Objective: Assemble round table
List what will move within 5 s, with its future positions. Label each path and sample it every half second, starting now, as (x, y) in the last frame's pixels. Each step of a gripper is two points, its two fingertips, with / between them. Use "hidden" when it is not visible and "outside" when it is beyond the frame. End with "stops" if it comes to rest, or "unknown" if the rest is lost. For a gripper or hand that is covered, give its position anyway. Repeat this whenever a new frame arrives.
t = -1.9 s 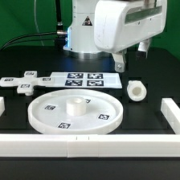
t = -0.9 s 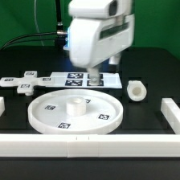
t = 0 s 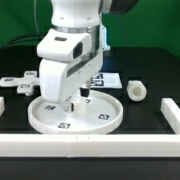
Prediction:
white round tabletop: (76, 112) (76, 112) (82, 114) (87, 116) (93, 117) (107, 118) (120, 119) stops
gripper: (69, 111)/(83, 98) (69, 116)/(82, 102) (71, 113)/(80, 104) (72, 113)/(80, 104) (91, 118)/(98, 109) (105, 120)/(111, 111) (117, 120)/(122, 111) (116, 121)/(122, 111) (114, 111)/(124, 98) (124, 82)/(143, 75) (122, 83)/(145, 77)

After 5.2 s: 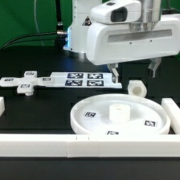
white round tabletop: (120, 119) (120, 119) (120, 119) (120, 119) (120, 119) (120, 119) (120, 119) (115, 119) stops
white cylindrical table leg: (137, 90) (137, 90) (137, 90) (137, 90) hidden hidden hidden hidden hidden hidden (133, 81)
gripper: (120, 82)/(148, 78) (125, 84)/(155, 83) (123, 85)/(152, 85) (121, 85)/(149, 85) (122, 86)/(150, 86) (122, 91)/(149, 92) (126, 93)/(145, 93) (128, 85)/(145, 84) (126, 77)/(145, 75) (124, 85)/(143, 82) (123, 84)/(143, 81)

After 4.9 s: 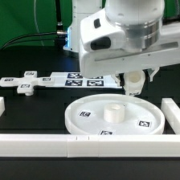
white cylindrical table leg: (134, 82) (131, 76) (126, 80) (122, 82) (119, 82) (115, 83) (116, 84) (117, 89) (118, 91) (120, 91) (120, 91)
gripper: (123, 84)/(143, 80) (120, 72)/(141, 69) (115, 72)/(137, 70) (110, 71)/(131, 69) (110, 72)/(131, 70) (104, 72)/(125, 71) (106, 73)/(127, 72) (108, 78)/(129, 77) (109, 80)/(130, 79) (104, 81)/(134, 80) (101, 72)/(135, 70)

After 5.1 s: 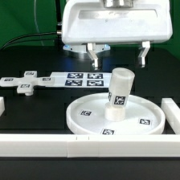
white round tabletop: (116, 117) (116, 117) (116, 117) (116, 117) (116, 117) (116, 117) (117, 117) (118, 118) (120, 119) stops
gripper: (102, 69)/(136, 67) (103, 71)/(136, 69) (109, 74)/(141, 69) (108, 76)/(140, 71) (104, 80)/(135, 74) (103, 84)/(134, 78) (110, 83)/(129, 79) (110, 83)/(131, 80) (109, 81)/(130, 82) (109, 79)/(126, 83) (111, 78)/(123, 83)

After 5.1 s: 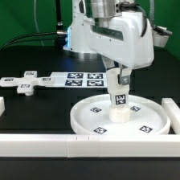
gripper: (113, 78)/(123, 83) (122, 77)/(123, 83) (121, 74)/(128, 84) (115, 76)/(133, 83) (108, 79)/(139, 81) (105, 81)/(140, 79) (108, 83)/(140, 75) (112, 84)/(135, 73) (115, 87)/(126, 74) (124, 90)/(120, 77) (127, 91)/(114, 78)

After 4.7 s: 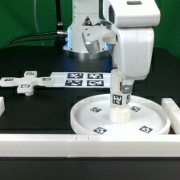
white round tabletop: (120, 119) (120, 119) (117, 119) (115, 119) (116, 119) (117, 119) (120, 118) stops
white cylindrical table leg: (121, 91) (121, 91) (117, 92) (116, 92) (117, 92) (117, 92) (119, 92) (120, 92) (120, 93) stops
gripper: (126, 91)/(117, 77) (130, 90)/(117, 78) (121, 89)/(114, 80) (117, 89)/(117, 80) (113, 89)/(122, 81) (110, 88)/(126, 83) (109, 86)/(130, 85) (109, 85)/(130, 86) (112, 84)/(128, 88) (116, 83)/(127, 89) (122, 83)/(122, 90)

